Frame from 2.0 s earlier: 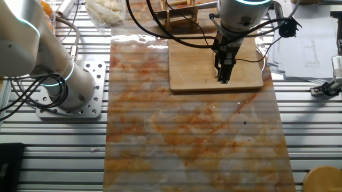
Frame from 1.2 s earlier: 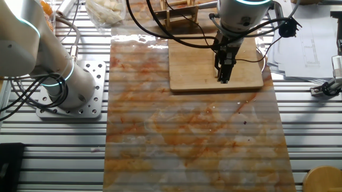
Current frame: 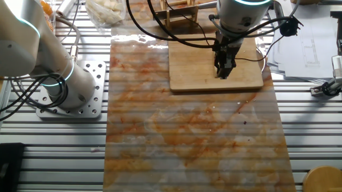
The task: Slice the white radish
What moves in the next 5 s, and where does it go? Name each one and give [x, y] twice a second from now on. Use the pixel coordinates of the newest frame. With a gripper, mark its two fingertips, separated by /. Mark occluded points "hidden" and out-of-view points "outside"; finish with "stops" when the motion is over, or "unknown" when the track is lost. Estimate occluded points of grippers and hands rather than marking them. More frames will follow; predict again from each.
gripper: [217, 56]/[220, 75] [217, 63]/[218, 71] [217, 61]/[217, 61] [216, 49]/[216, 49] [216, 49]/[216, 49] [215, 49]/[215, 49] [216, 49]/[216, 49] [205, 24]/[207, 28] [191, 10]/[194, 20] [185, 8]/[187, 17] [186, 8]/[188, 17]

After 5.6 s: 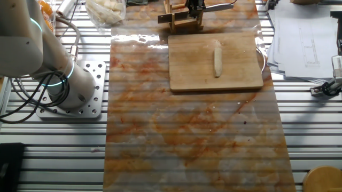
gripper: [187, 9]/[189, 18] [187, 8]/[189, 18] [186, 9]/[188, 18] [185, 12]/[188, 21] [183, 15]/[186, 24] [183, 17]/[185, 25] stops

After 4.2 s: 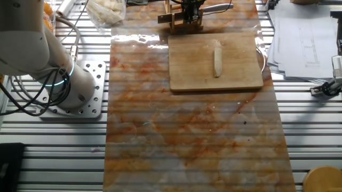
steel cleaver: [192, 13] [192, 13] [192, 13] [192, 13] [192, 13] [192, 13] [195, 12] [197, 9] [198, 5] [200, 5] [203, 11]
gripper: [183, 20]/[184, 24] [183, 20]/[184, 24] [183, 19]/[184, 23] [183, 19]/[184, 23] [183, 19]/[184, 23] [183, 19]/[184, 23] [186, 21]/[186, 22] [190, 11]/[190, 11] [191, 10]/[191, 10] [191, 13]/[192, 13] [194, 23]/[194, 24]

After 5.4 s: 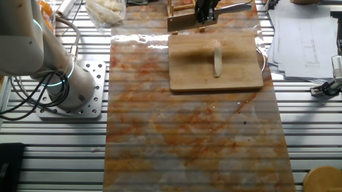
steel cleaver: [205, 17] [206, 16] [205, 18] [204, 18] [204, 18] [206, 23] [208, 28] [214, 41] [221, 40] stops
wooden knife rack: [185, 15] [186, 15] [183, 10] stops
gripper: [196, 26]/[196, 26] [197, 25]/[197, 25] [196, 27]/[196, 27] [195, 27]/[195, 28] [195, 27]/[196, 27] [196, 27]/[196, 27] [199, 35]/[199, 35] [205, 46]/[205, 46] [212, 45]/[212, 45] stops

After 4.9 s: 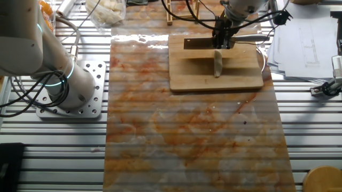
steel cleaver: [222, 42] [221, 43] [220, 45] [221, 42] [221, 42] [221, 44] [220, 45] [219, 45] [219, 45] stops
gripper: [212, 47]/[212, 47] [211, 49]/[211, 49] [211, 51]/[211, 51] [211, 47]/[211, 47] [212, 48]/[212, 48] [212, 50]/[212, 50] [211, 52]/[211, 53] [210, 52]/[210, 52] [211, 49]/[211, 49] [211, 53]/[211, 53] [210, 54]/[210, 54]

